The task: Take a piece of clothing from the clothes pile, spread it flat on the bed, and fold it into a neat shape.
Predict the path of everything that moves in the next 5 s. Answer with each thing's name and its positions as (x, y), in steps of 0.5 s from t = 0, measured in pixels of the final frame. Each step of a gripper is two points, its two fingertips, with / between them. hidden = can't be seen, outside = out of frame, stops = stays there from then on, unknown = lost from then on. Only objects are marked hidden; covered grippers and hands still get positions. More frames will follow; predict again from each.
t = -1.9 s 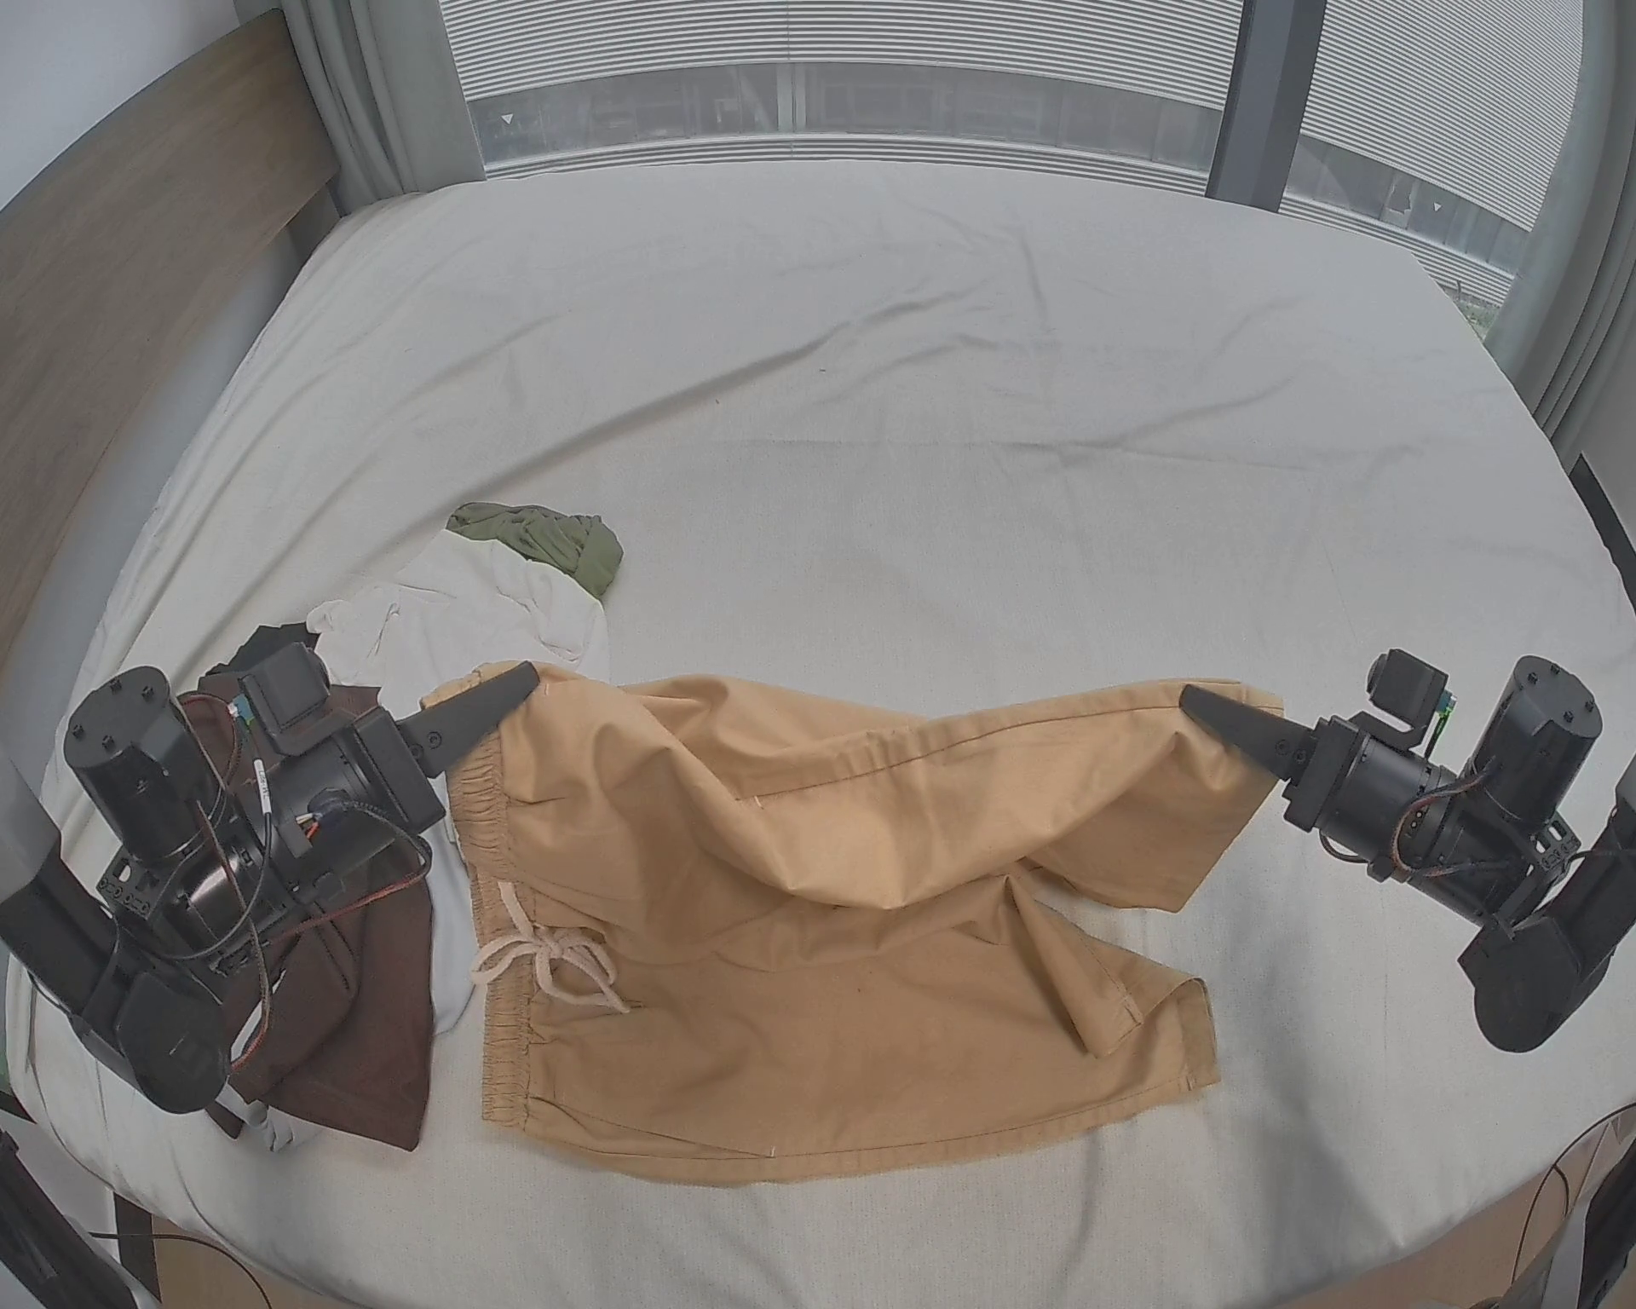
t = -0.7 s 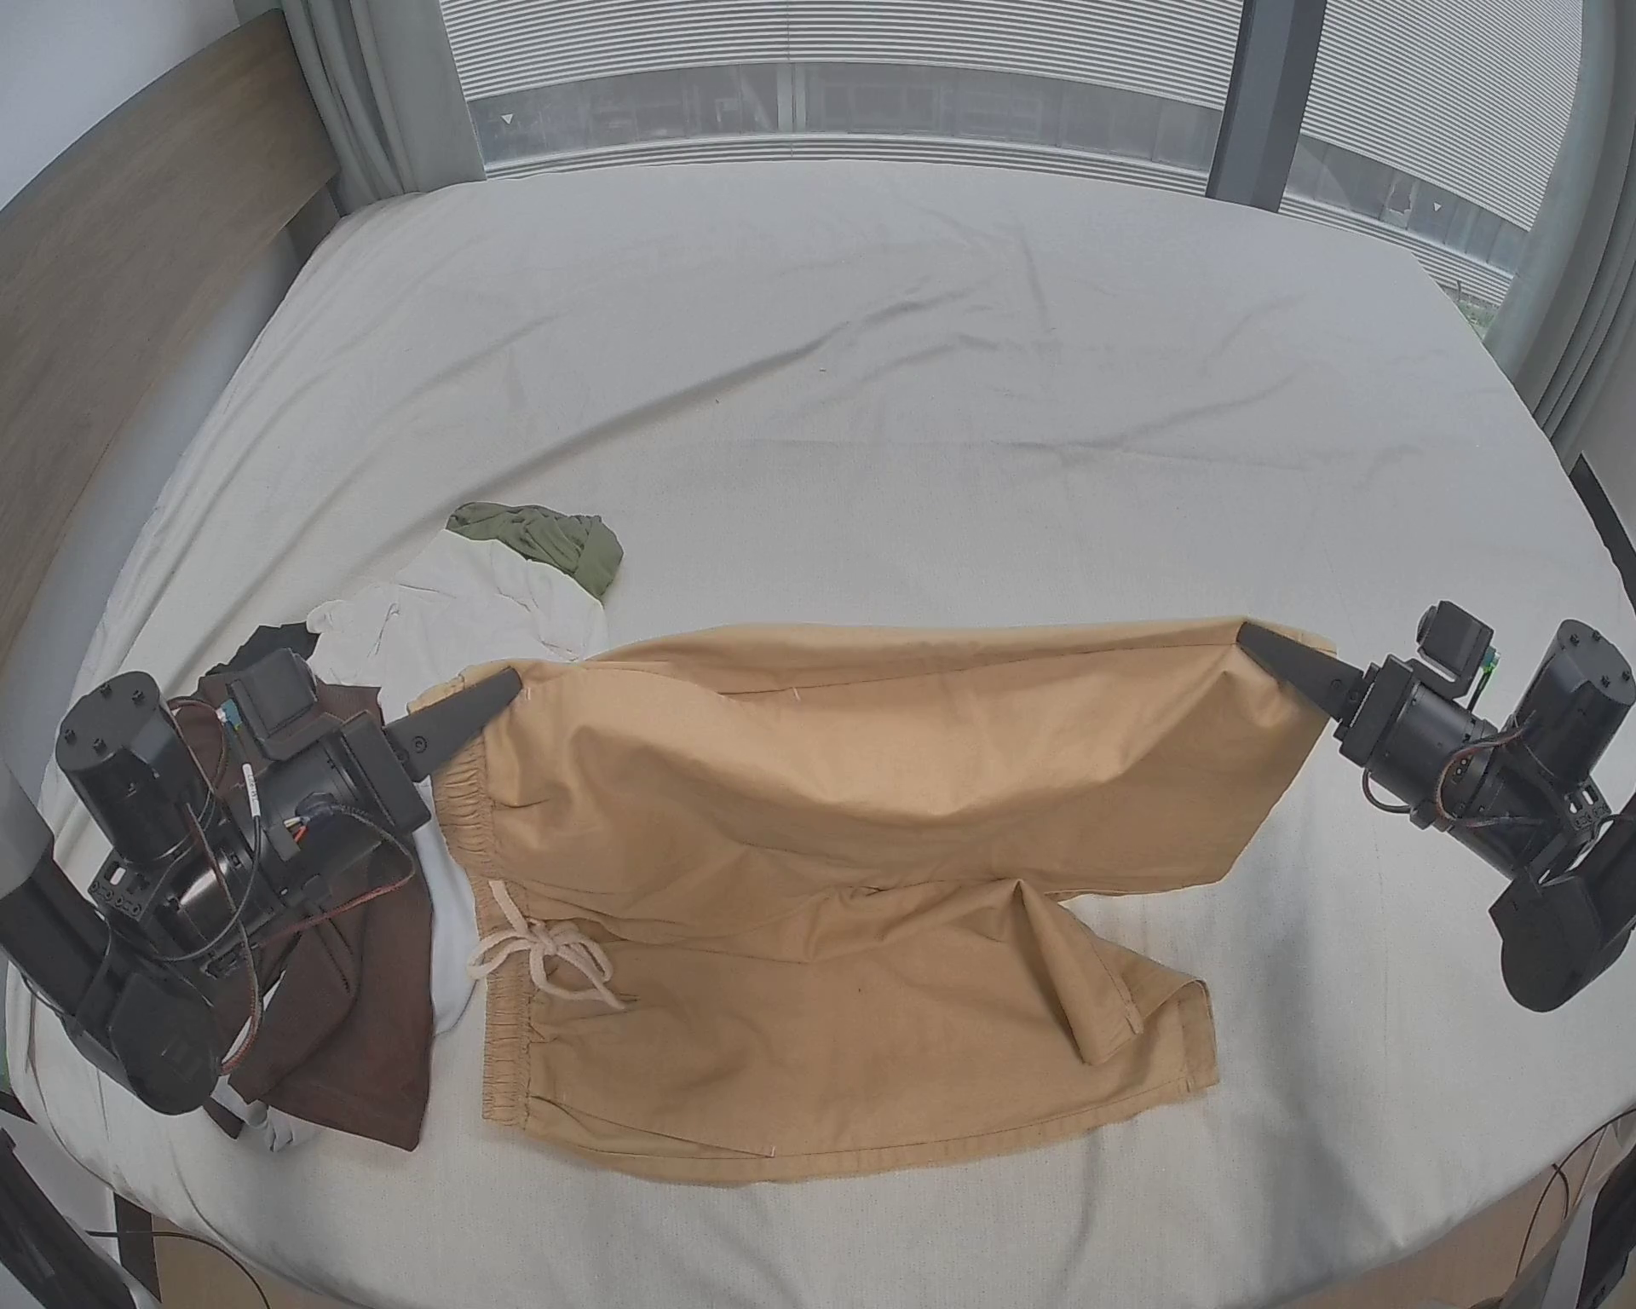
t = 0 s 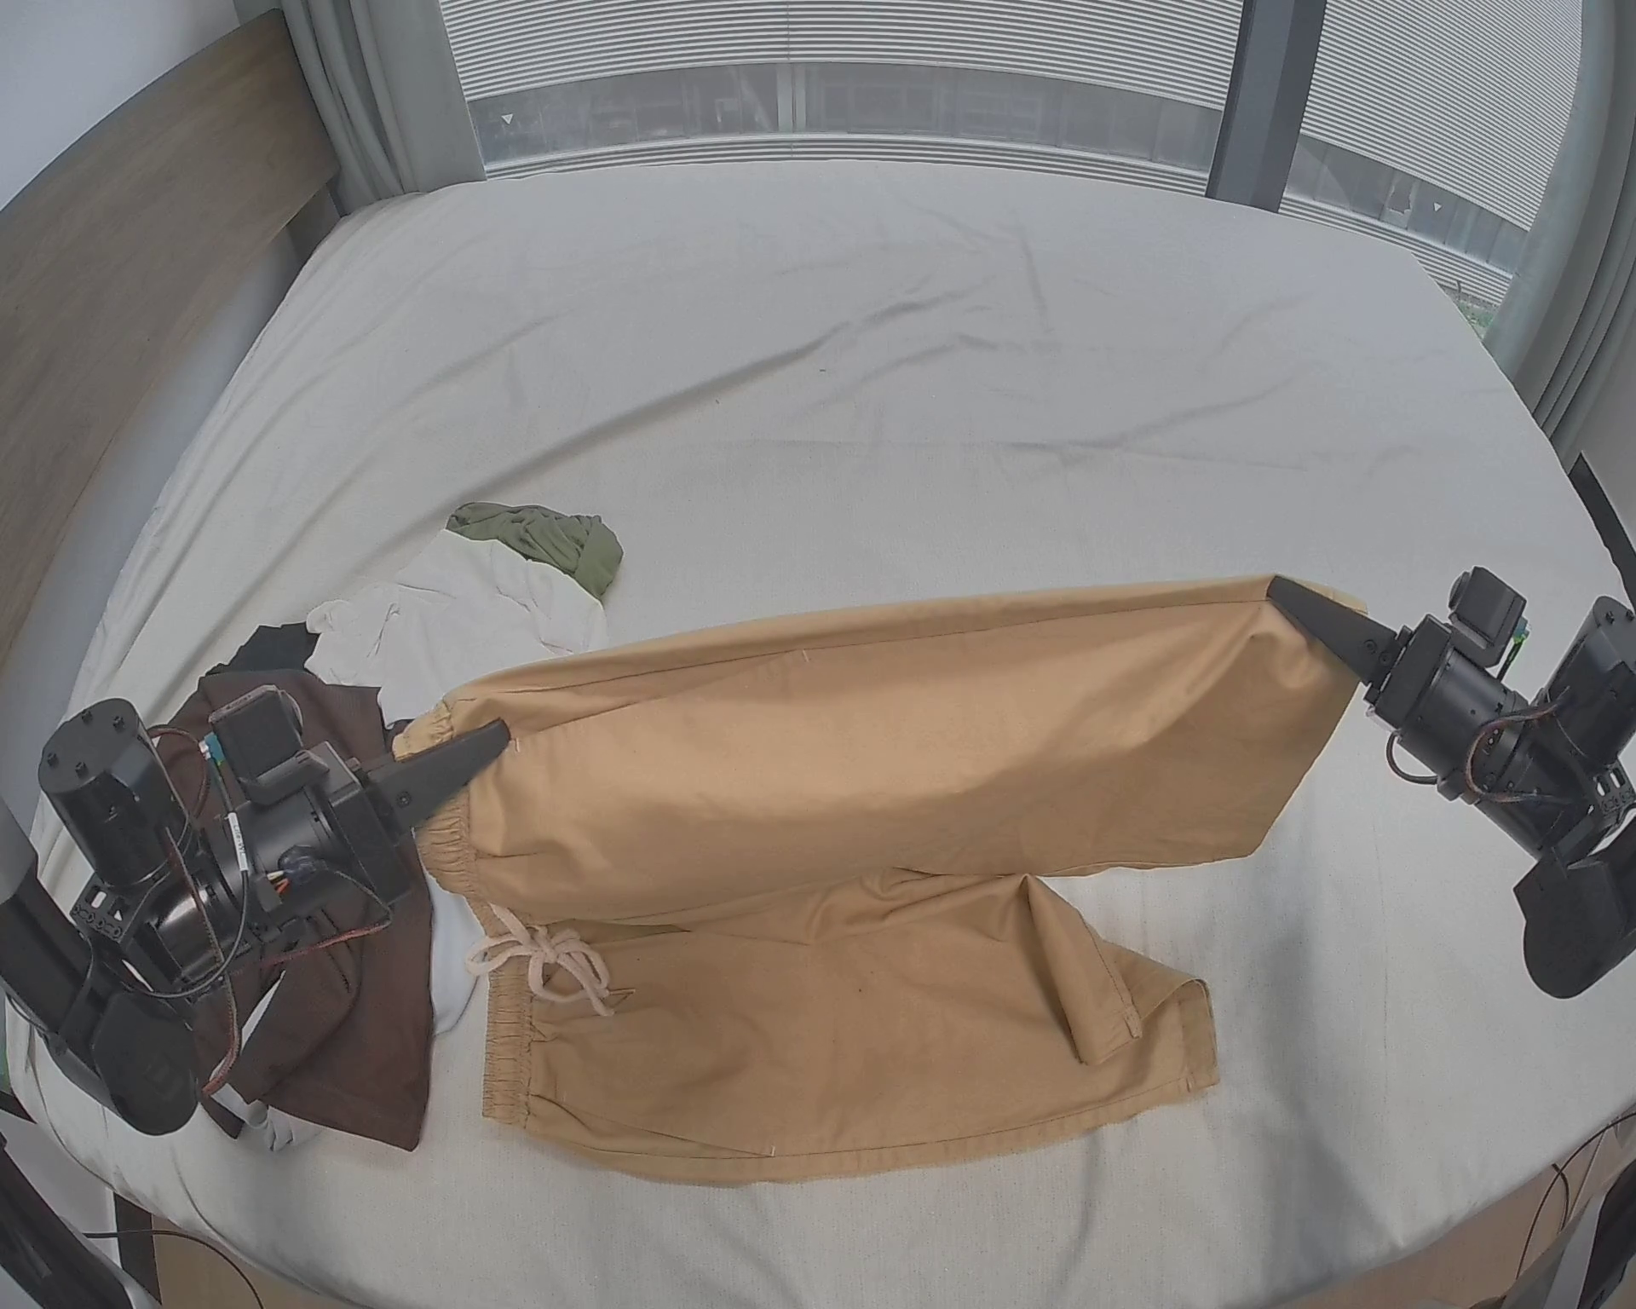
tan drawstring shorts: (849, 877) (844, 872) (844, 872) (838, 872) (838, 859) (827, 847) stops
robot's left gripper: (493, 728)/(497, 730) (467, 694)/(471, 695) (467, 692)/(471, 694) (470, 687)/(474, 688) (465, 653)/(470, 653) (476, 614)/(480, 613) (494, 612)/(499, 611) (507, 596)/(512, 594) (486, 608)/(530, 596) (457, 626)/(535, 605) (420, 694)/(497, 687)
robot's right gripper: (1282, 578)/(1283, 579) (1291, 572)/(1292, 573) (1290, 573)/(1290, 575) (1267, 589)/(1267, 590) (1255, 559)/(1256, 560) (1212, 539)/(1213, 540) (1171, 553)/(1172, 555) (1153, 535)/(1155, 536) (1141, 523)/(1155, 535) (1134, 607)/(1186, 632) (1159, 752)/(1216, 754)

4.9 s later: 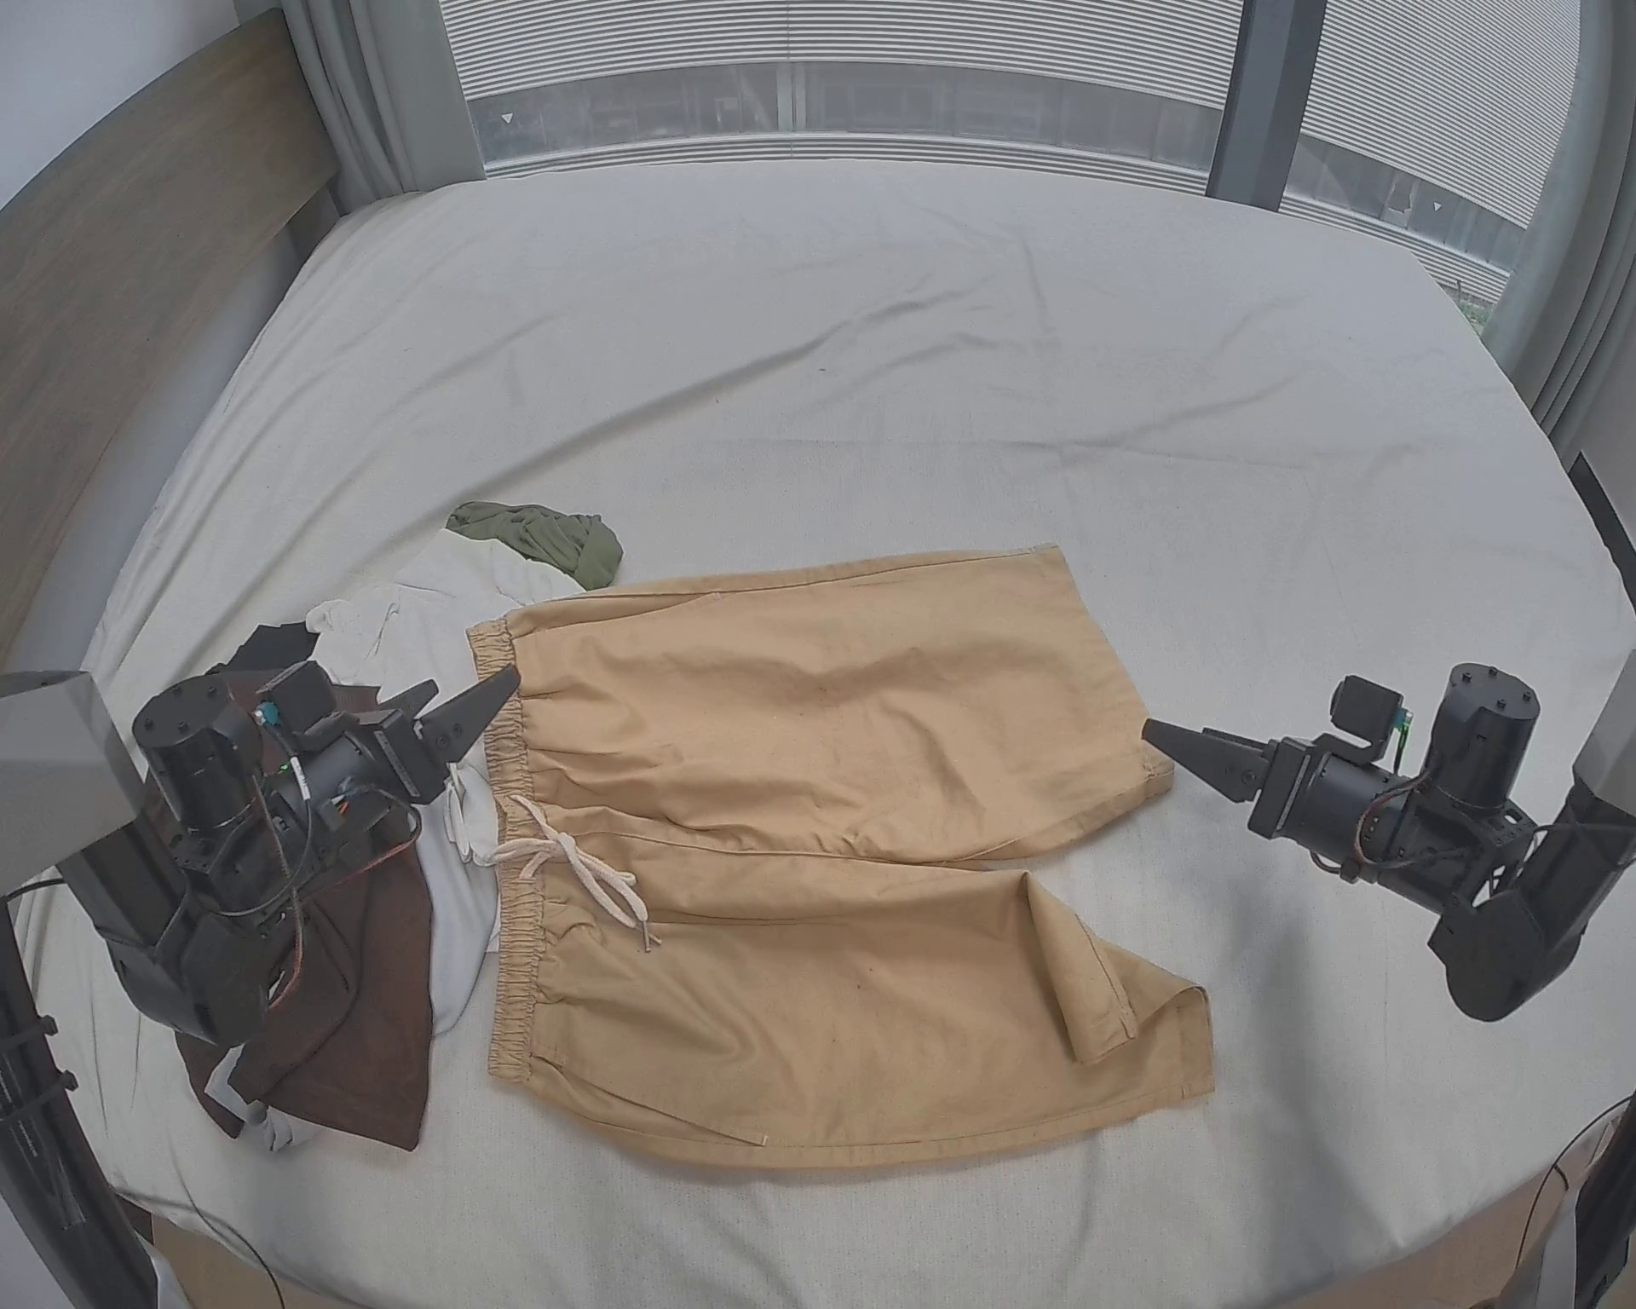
robot's left gripper: (426, 689)/(503, 679) (434, 724)/(509, 726) (454, 756)/(532, 767) (458, 754)/(537, 766) stops
robot's right gripper: (1153, 729)/(1210, 734) (1131, 868)/(1195, 859) (1102, 949)/(1171, 934) (1083, 982)/(1153, 968) (1064, 1019)/(1136, 1006) (1043, 1013)/(1108, 1011) (1055, 1013)/(1104, 1013) (1105, 987)/(1108, 987) (1159, 889)/(1162, 890) (1174, 806)/(1177, 806) (1173, 791)/(1177, 792)

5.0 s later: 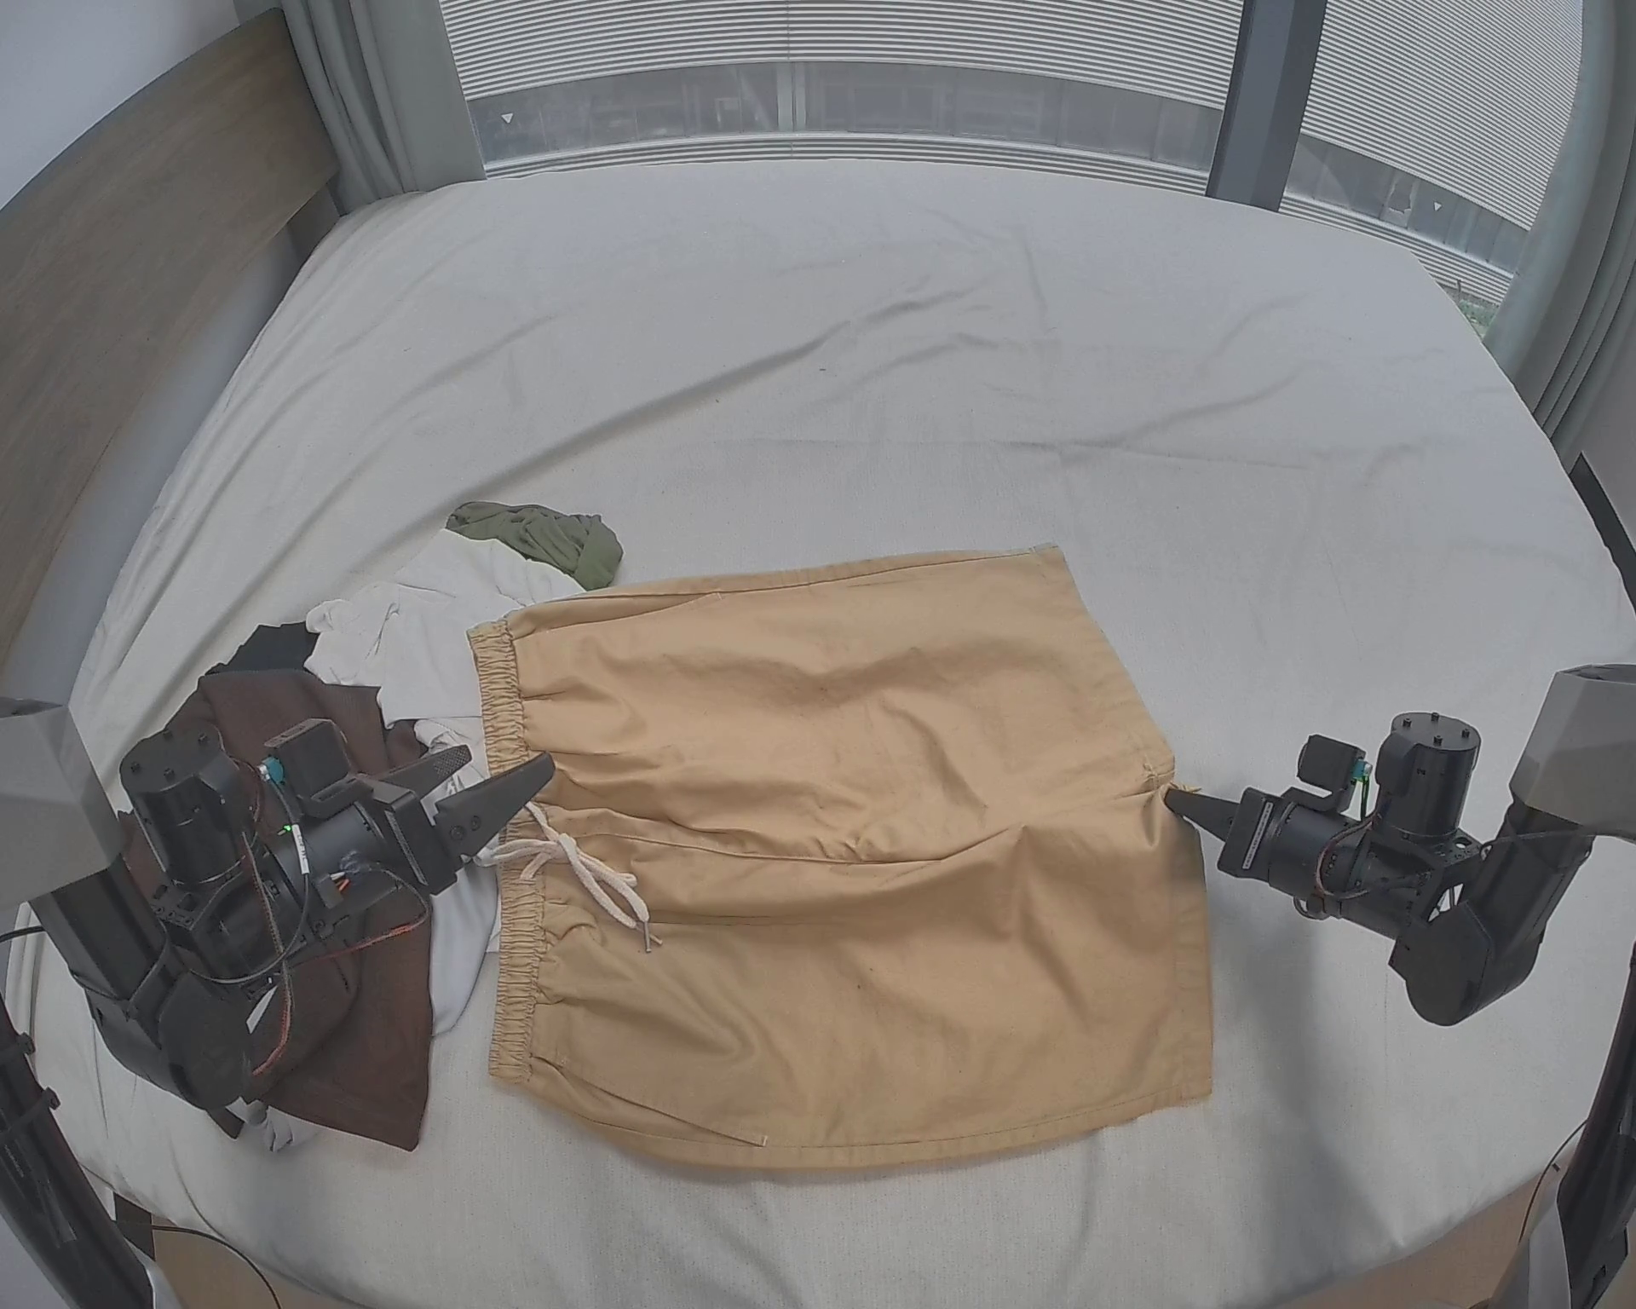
robot's left gripper: (466, 750)/(545, 762) (467, 754)/(547, 766) (470, 778)/(548, 790) (464, 902)/(543, 918) (446, 959)/(520, 971) (467, 1018)/(542, 1024) (482, 1061)/(557, 1062) (500, 1065)/(572, 1058) (527, 1050)/(532, 1049) stops
robot's right gripper: (1175, 790)/(1178, 791) (1186, 784)/(1189, 785) (1177, 752)/(1242, 766) (1179, 715)/(1244, 725) (1164, 723)/(1229, 729) (1161, 727)/(1227, 732) (1157, 729)/(1223, 734) (1155, 730)/(1222, 735) (1151, 762)/(1221, 757) (1158, 918)/(1235, 894) (1174, 1049)/(1253, 1021)

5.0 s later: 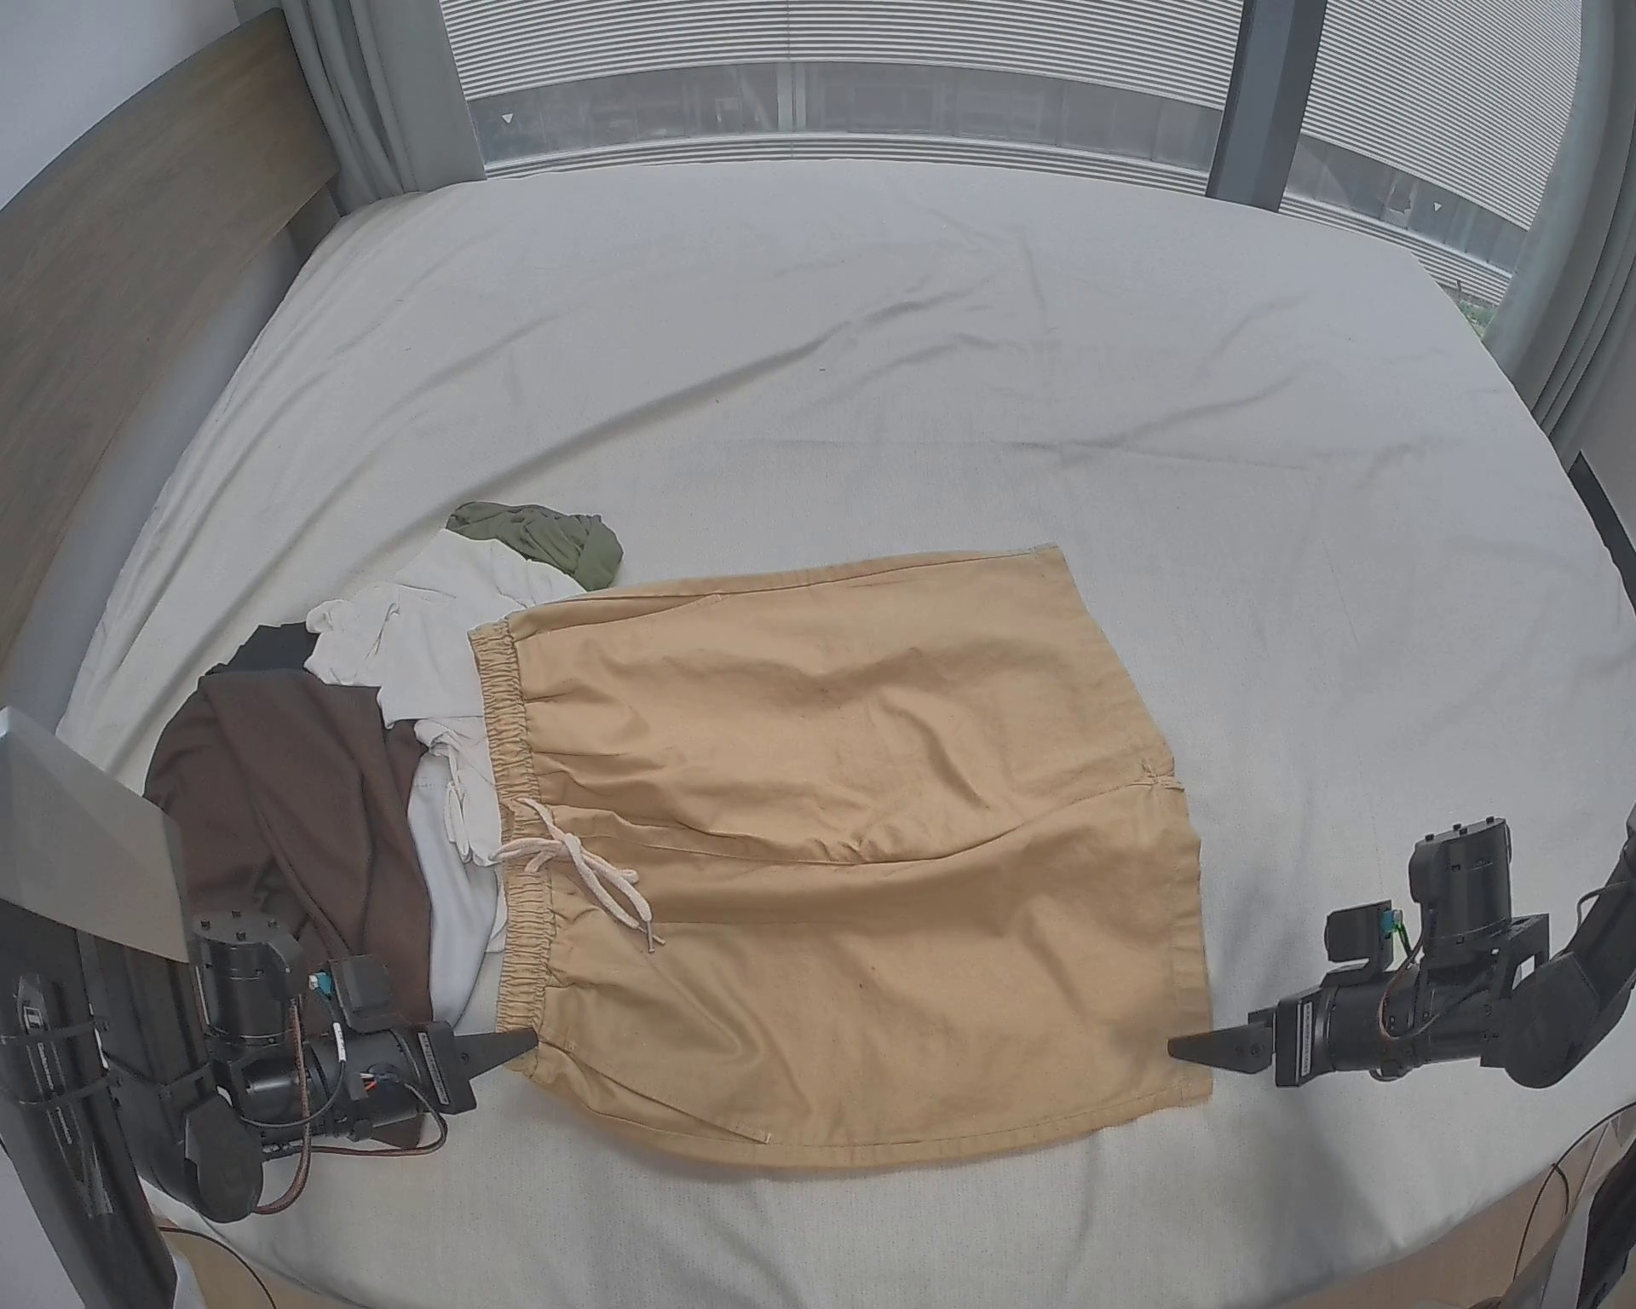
tan drawstring shorts: (838, 856) (838, 856) (838, 856) (838, 858) (838, 866) (838, 874) (838, 864) (841, 827) (839, 777) (835, 743) (831, 727)
robot's left gripper: (527, 1038)/(533, 1037) (527, 1039)/(533, 1039) (526, 1038)/(532, 1038) (526, 1038)/(532, 1038) (526, 1046)/(532, 1047) (509, 1082)/(516, 1084) (505, 1039)/(511, 1042) (500, 934)/(506, 935) (485, 849)/(490, 848) (491, 773)/(496, 770) (486, 742)/(491, 739)
robot's right gripper: (1174, 1049)/(1253, 1021) (1162, 1086)/(1242, 1058) (1143, 1089)/(1219, 1069) (1165, 1075)/(1177, 1072) (1169, 1092)/(1174, 1090) (1180, 1127)/(1184, 1126) (1189, 1057)/(1193, 1055) (1209, 913)/(1213, 911) (1211, 795)/(1215, 795) (1203, 721)/(1206, 722) (1193, 645)/(1197, 646)

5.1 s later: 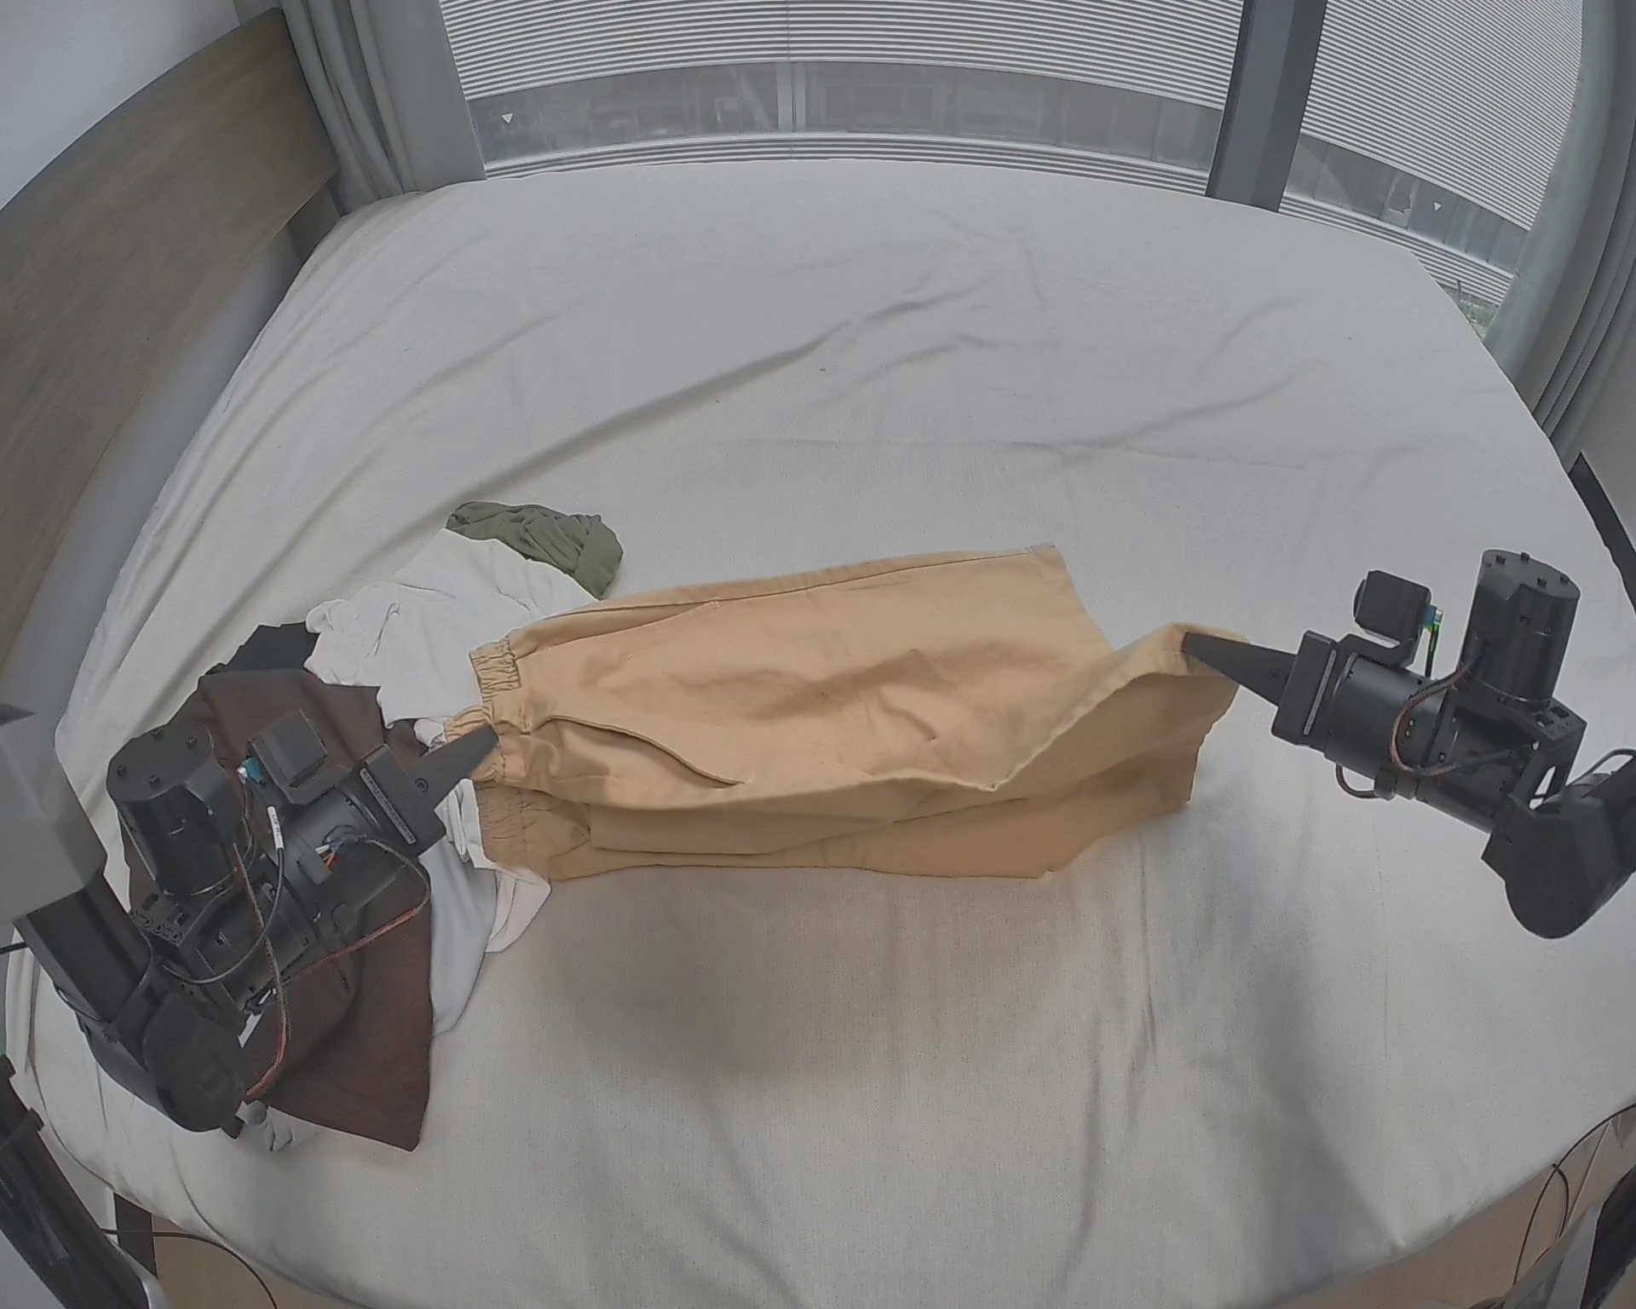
robot's left gripper: (482, 733)/(487, 729) (479, 713)/(484, 708) (476, 702)/(481, 697) (485, 695)/(489, 689) (475, 671)/(479, 665) (470, 668)/(475, 662) (408, 678)/(463, 605) (399, 644)/(455, 571) (438, 686)/(512, 643) (445, 709)/(521, 672) (447, 716)/(524, 679)
robot's right gripper: (1187, 630)/(1191, 631) (1157, 568)/(1161, 570) (1133, 520)/(1136, 522) (1108, 529)/(1112, 531) (1100, 528)/(1103, 530) (1090, 535)/(1094, 537) (1061, 503)/(1131, 537) (1084, 574)/(1155, 610) (1126, 684)/(1193, 708) (1108, 774)/(1177, 795) (1090, 805)/(1160, 826)

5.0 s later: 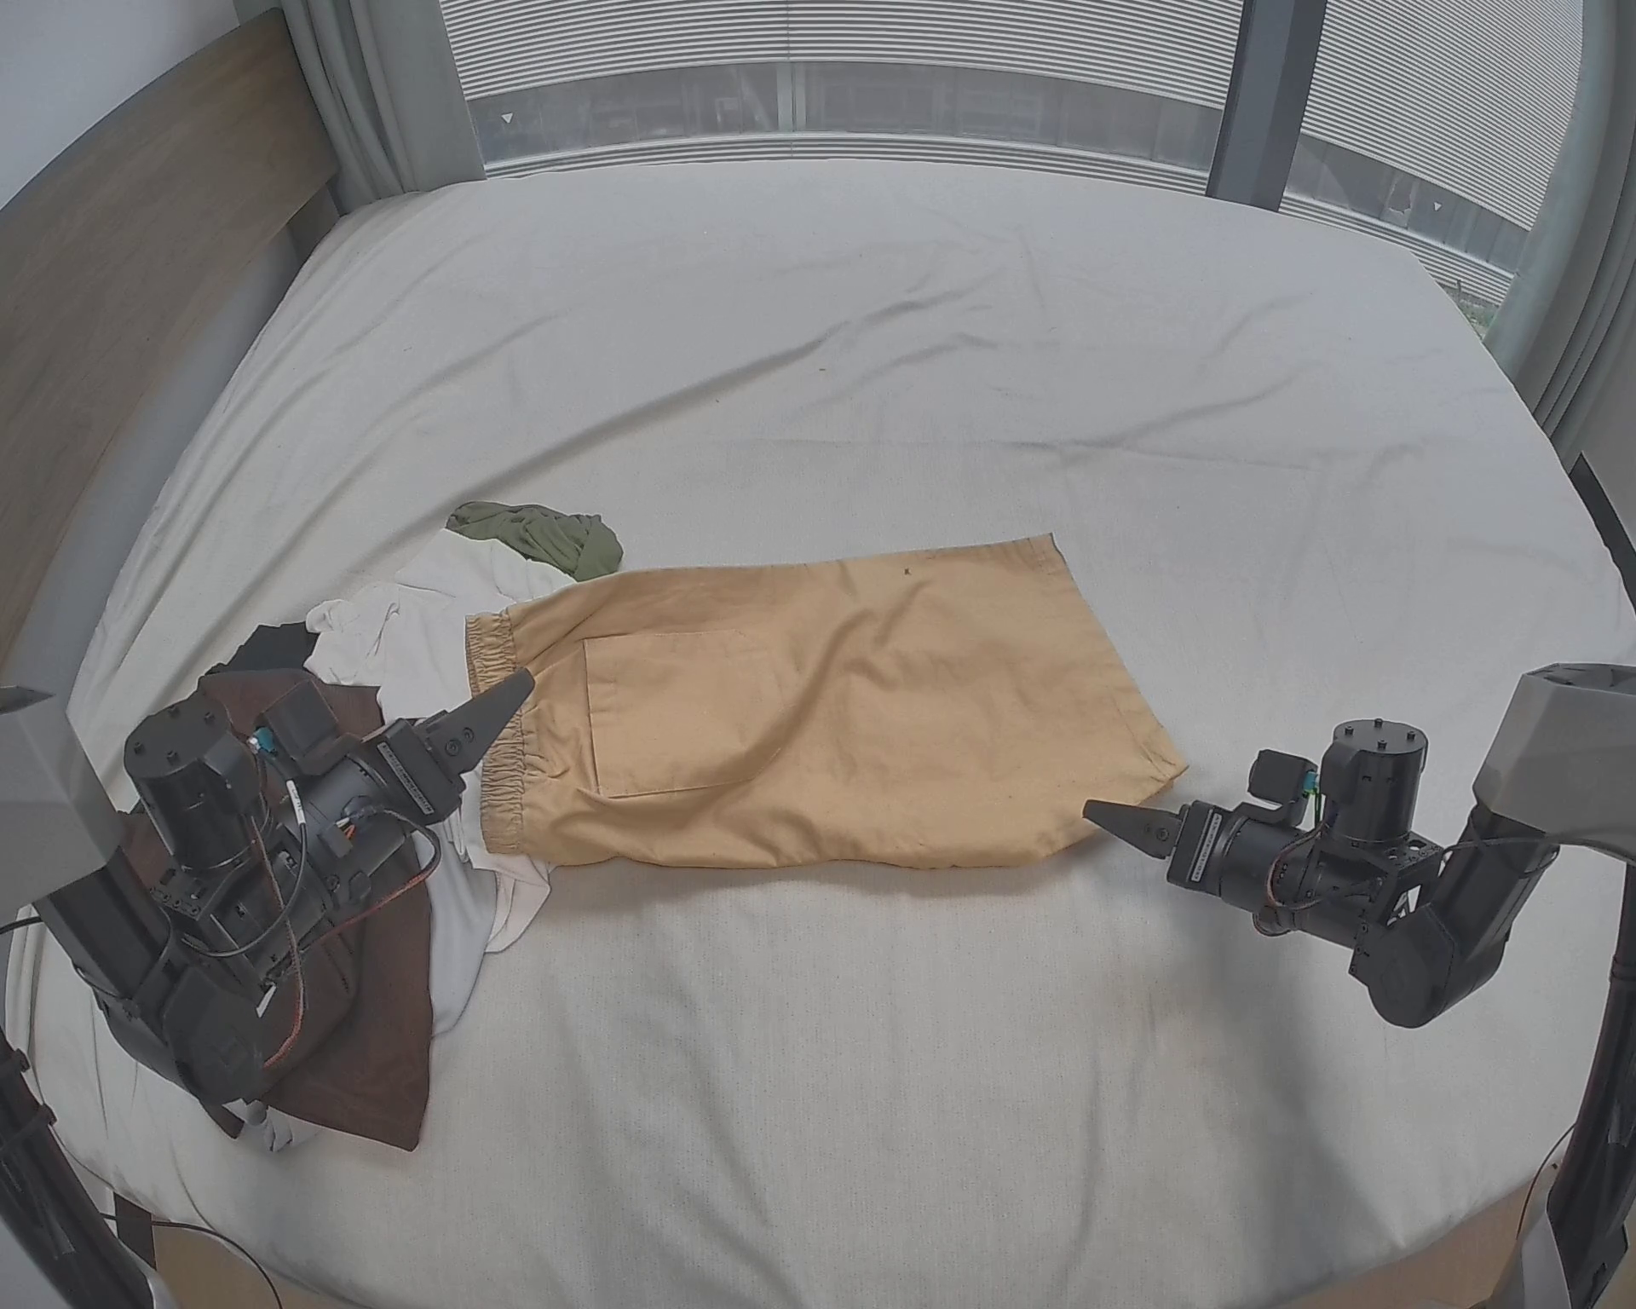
tan drawstring shorts: (818, 713) (818, 713) (818, 713) (818, 713) (818, 713) (819, 713) (823, 718) (845, 751) (884, 808) (930, 877) (964, 920)
robot's right gripper: (1090, 805)/(1160, 826) (1077, 792)/(1144, 819) (1035, 763)/(1105, 790) (994, 758)/(1068, 782) (983, 774)/(1056, 793) (991, 781)/(1055, 792) (1029, 783)/(1033, 784) (1052, 838)/(1056, 838) (1098, 913)/(1103, 913) (1149, 1000)/(1153, 999) (1175, 1045)/(1180, 1045)

